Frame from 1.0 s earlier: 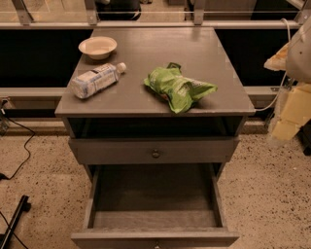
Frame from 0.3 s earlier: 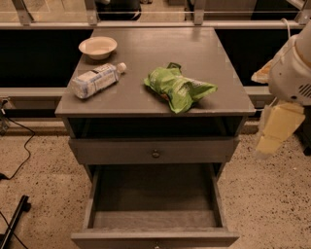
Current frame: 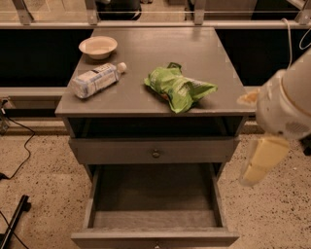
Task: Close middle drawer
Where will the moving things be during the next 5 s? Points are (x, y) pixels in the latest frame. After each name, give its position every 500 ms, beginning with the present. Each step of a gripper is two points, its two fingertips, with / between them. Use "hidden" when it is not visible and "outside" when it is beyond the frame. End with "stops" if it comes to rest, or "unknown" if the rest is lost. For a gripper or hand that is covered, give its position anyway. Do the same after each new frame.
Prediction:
robot gripper: (238, 101)/(245, 183) (243, 112)/(250, 193) (258, 131)/(264, 209) (284, 146)/(279, 220) (292, 144)/(287, 221) (264, 157)/(263, 229) (232, 183)/(230, 247) (216, 200)/(215, 247) (200, 217)/(200, 247) (196, 228)/(196, 246) (193, 237)/(193, 247)

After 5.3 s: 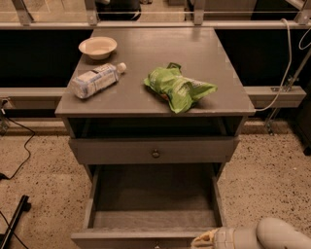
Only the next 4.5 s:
gray wooden drawer: (155, 207) (155, 207) (155, 202) (155, 196) (155, 189) (155, 177) (155, 173) stops
robot gripper: (191, 243)/(191, 247) (187, 243)/(187, 247) (183, 237)/(183, 241) (178, 228)/(178, 232) (170, 217)/(170, 221) (165, 200)/(165, 203) (163, 194)/(163, 196) (163, 189)/(163, 192) (163, 187)/(163, 190) (164, 186)/(164, 190)

